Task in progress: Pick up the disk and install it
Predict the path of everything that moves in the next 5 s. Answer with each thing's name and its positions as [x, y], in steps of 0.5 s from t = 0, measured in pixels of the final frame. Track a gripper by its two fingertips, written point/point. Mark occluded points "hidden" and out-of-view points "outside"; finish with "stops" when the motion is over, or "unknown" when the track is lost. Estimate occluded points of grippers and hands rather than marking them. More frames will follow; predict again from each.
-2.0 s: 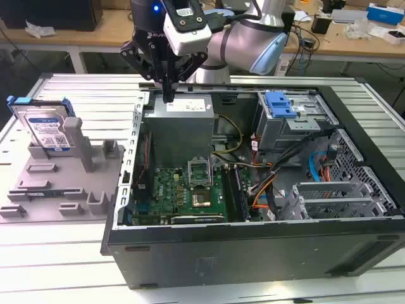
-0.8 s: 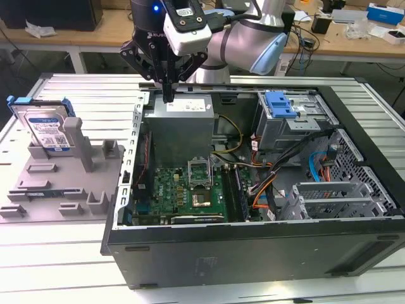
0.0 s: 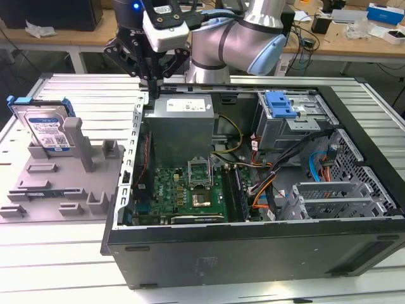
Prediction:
gripper: [152, 95]/[152, 95] [142, 95]/[141, 95] [131, 94]/[131, 94] [121, 93]/[120, 93] [112, 92]/[111, 92] [101, 90]/[101, 90] [92, 89]/[92, 89] [78, 87]/[78, 87] [64, 87]/[63, 87] [59, 86]/[59, 86] [59, 86]/[58, 86]

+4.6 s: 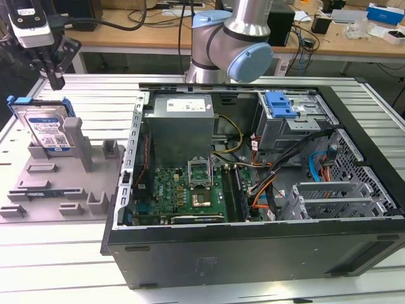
gripper: [59, 86]/[58, 86] [59, 86]/[58, 86] [59, 86]/[58, 86] [58, 87]/[58, 87] [58, 87]/[57, 87] [57, 88]/[56, 88] [56, 88]/[56, 88] [62, 87]/[50, 90] [66, 85]/[45, 92] stops

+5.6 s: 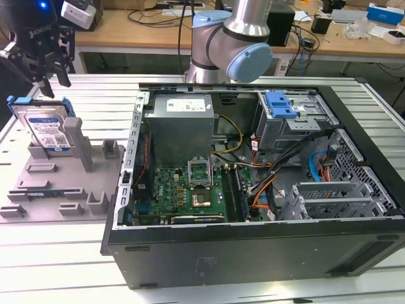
gripper: [65, 85]/[50, 95] [65, 86]/[52, 96] [65, 86]/[54, 97] [65, 87]/[56, 97] [65, 85]/[56, 96] [52, 86]/[43, 96] [40, 86]/[31, 96] [32, 87]/[22, 97] [30, 87]/[20, 98] stops

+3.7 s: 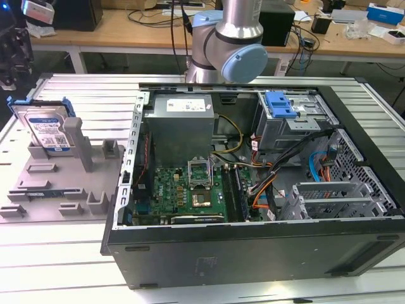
gripper: [30, 87]/[20, 98] [30, 87]/[20, 98] [30, 89]/[21, 100] [30, 91]/[21, 102] [30, 92]/[20, 103] [29, 96]/[19, 107] [31, 98]/[21, 109] [32, 99]/[22, 110] [33, 101]/[23, 112] stops

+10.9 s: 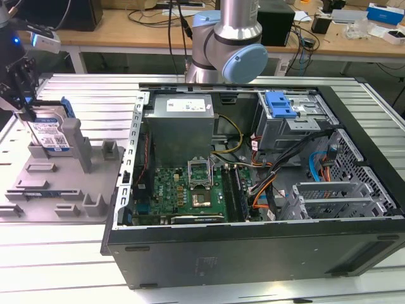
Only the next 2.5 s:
hard disk in blue caddy: [46, 127] [45, 126] [43, 123] [42, 119] [39, 113] [36, 105]
gripper: [36, 111]/[30, 119] [35, 110]/[29, 118] [34, 107]/[28, 115] [31, 102]/[25, 110] [28, 96]/[21, 104] [21, 85]/[15, 92]

